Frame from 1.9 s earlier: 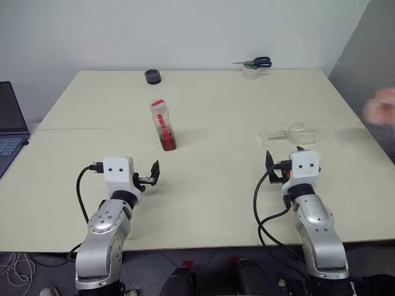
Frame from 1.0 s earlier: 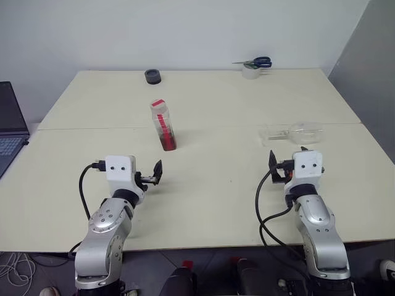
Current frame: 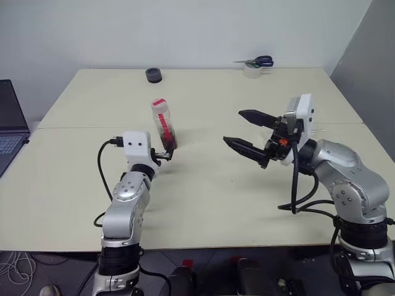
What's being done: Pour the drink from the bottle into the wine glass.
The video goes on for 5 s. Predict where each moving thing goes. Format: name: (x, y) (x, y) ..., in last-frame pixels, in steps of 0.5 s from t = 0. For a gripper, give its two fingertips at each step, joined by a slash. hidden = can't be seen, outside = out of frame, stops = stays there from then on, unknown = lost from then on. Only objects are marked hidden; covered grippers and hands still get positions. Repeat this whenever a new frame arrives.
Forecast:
clear drink bottle with red stripe: (165, 126) (165, 126) (165, 126) (165, 126) (167, 126) (182, 130) (204, 134) (218, 138) (221, 141) (216, 158) (217, 144)
white bottle cap with red stripe: (159, 104) (159, 104) (159, 104) (159, 104) (161, 105) (179, 108) (207, 111) (222, 113) (225, 118) (217, 130) (218, 117)
left gripper: (141, 139)/(172, 139) (148, 127)/(179, 127) (149, 113)/(179, 113) (149, 112)/(179, 112) (154, 113)/(175, 111) (174, 114)/(191, 117) (201, 118)/(217, 127) (215, 125)/(229, 136) (222, 126)/(236, 136) (227, 139)/(236, 160) (225, 126)/(236, 143)
right gripper: (223, 137)/(238, 112) (217, 138)/(234, 116) (218, 137)/(238, 115) (220, 134)/(240, 114) (221, 133)/(241, 113) (215, 124)/(238, 105) (206, 115)/(229, 98) (206, 117)/(228, 101) (212, 115)/(223, 107) (209, 134)/(207, 117) (211, 113)/(224, 91)

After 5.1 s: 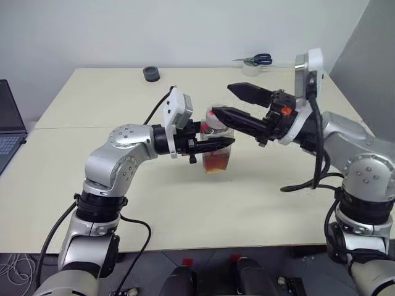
clear drink bottle with red stripe: (217, 141) (218, 136) (218, 136) (219, 138) (218, 147) (217, 130) (222, 131) stops
white bottle cap with red stripe: (218, 115) (220, 107) (222, 108) (223, 110) (222, 114) (218, 98) (224, 100) stops
left gripper: (225, 123)/(236, 140) (225, 120)/(236, 136) (225, 119)/(237, 134) (226, 121)/(238, 137) (230, 128)/(239, 148) (226, 112)/(238, 128) stops
right gripper: (211, 109)/(227, 86) (187, 115)/(209, 88) (202, 106)/(215, 92) (205, 110)/(215, 96) (207, 125)/(202, 104) (228, 127)/(237, 97) (204, 110)/(224, 82) (206, 108)/(226, 81) (220, 107)/(239, 80) (229, 110)/(246, 84) (207, 117)/(220, 88)

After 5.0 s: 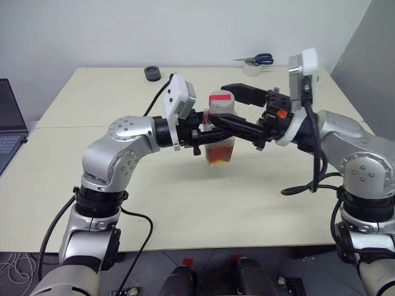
clear drink bottle with red stripe: (220, 131) (220, 133) (217, 123) (218, 126) (220, 133) stops
white bottle cap with red stripe: (222, 100) (223, 101) (217, 87) (222, 88) (227, 100) (228, 102) (228, 102) (228, 102) (229, 102) (225, 99) (235, 82)
left gripper: (228, 113)/(239, 129) (229, 115)/(241, 131) (225, 104)/(238, 119) (227, 107)/(239, 121) (230, 115)/(241, 130) (230, 117)/(242, 133) (230, 117)/(242, 133) (230, 117)/(242, 133) (230, 117)/(242, 133) (228, 114)/(239, 129) (229, 118)/(240, 133)
right gripper: (207, 117)/(220, 88) (209, 108)/(217, 92) (203, 95)/(210, 77) (208, 95)/(215, 79) (217, 91)/(230, 67) (216, 93)/(230, 67) (212, 97)/(227, 75) (210, 102)/(223, 81) (215, 103)/(222, 91) (211, 102)/(218, 86) (222, 84)/(230, 71)

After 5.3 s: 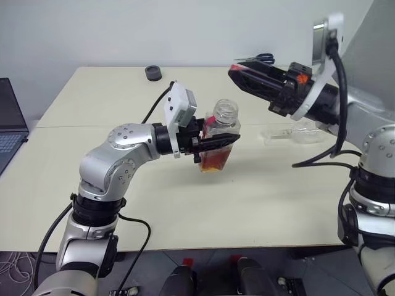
clear drink bottle with red stripe: (220, 136) (220, 135) (221, 134) (183, 112) (151, 109) (142, 123) (138, 126) (138, 126) (139, 126) (135, 127) (132, 128)
white bottle cap with red stripe: (241, 72) (266, 120) (281, 166) (285, 176) (285, 176) (286, 177) (286, 177) (285, 177) (286, 177) (284, 176) (281, 174)
left gripper: (230, 120)/(241, 136) (229, 119)/(241, 134) (230, 116)/(242, 132) (182, 97)/(199, 104) (141, 96)/(162, 96) (128, 110)/(150, 109) (122, 119)/(157, 118) (123, 139)/(158, 139) (162, 143)/(186, 158) (183, 144)/(201, 166) (191, 143)/(206, 167)
right gripper: (228, 73)/(236, 63) (250, 117)/(267, 109) (265, 159)/(290, 154) (247, 144)/(267, 123) (221, 135)/(234, 106) (208, 138)/(221, 110) (208, 137)/(222, 109) (214, 147)/(229, 123) (253, 132)/(272, 133) (281, 139)/(286, 126) (279, 140)/(279, 123)

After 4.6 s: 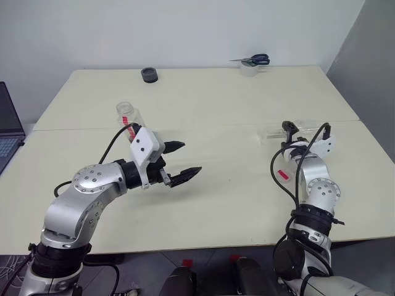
clear wine glass: (291, 132) (288, 131) (290, 130) (288, 121) (261, 121) (259, 136) (247, 141) (206, 132) (194, 132) stops
left gripper: (186, 144)/(202, 167) (192, 143)/(207, 167) (197, 141)/(212, 166) (200, 146)/(215, 170) (188, 172)/(205, 195) (184, 177)/(203, 200) (184, 176)/(203, 198) (148, 178)/(173, 190) (128, 179)/(156, 187) (128, 177)/(156, 185) (123, 168)/(151, 174)
right gripper: (285, 142)/(286, 124) (278, 139)/(278, 123) (281, 137)/(280, 126) (277, 130)/(276, 124) (249, 132)/(253, 130) (246, 146)/(251, 144) (234, 150)/(240, 149) (198, 142)/(204, 140) (190, 142)/(195, 140) (189, 142)/(194, 140) (199, 148)/(208, 140)

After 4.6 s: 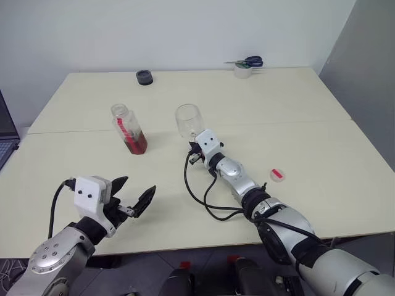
clear drink bottle with red stripe: (130, 129) (130, 129) (130, 129) (131, 128) (134, 127) (134, 126) (134, 126) (135, 124) (142, 114) (162, 90) (169, 81)
clear wine glass: (193, 132) (195, 132) (196, 132) (201, 131) stops
left gripper: (128, 177)/(156, 185) (121, 166)/(150, 172) (114, 154)/(144, 158) (107, 146)/(139, 147) (102, 138)/(135, 140) (106, 127)/(139, 129) (114, 117)/(146, 121) (120, 115)/(149, 118) (133, 106)/(153, 109) (160, 78)/(176, 93) (181, 65)/(184, 85)
right gripper: (189, 142)/(194, 139) (202, 150)/(211, 140) (215, 158)/(228, 141) (223, 166)/(238, 141) (218, 172)/(229, 142) (216, 169)/(229, 140) (216, 165)/(230, 137) (216, 160)/(232, 133) (215, 145)/(233, 119) (219, 133)/(238, 111) (221, 131)/(241, 109)

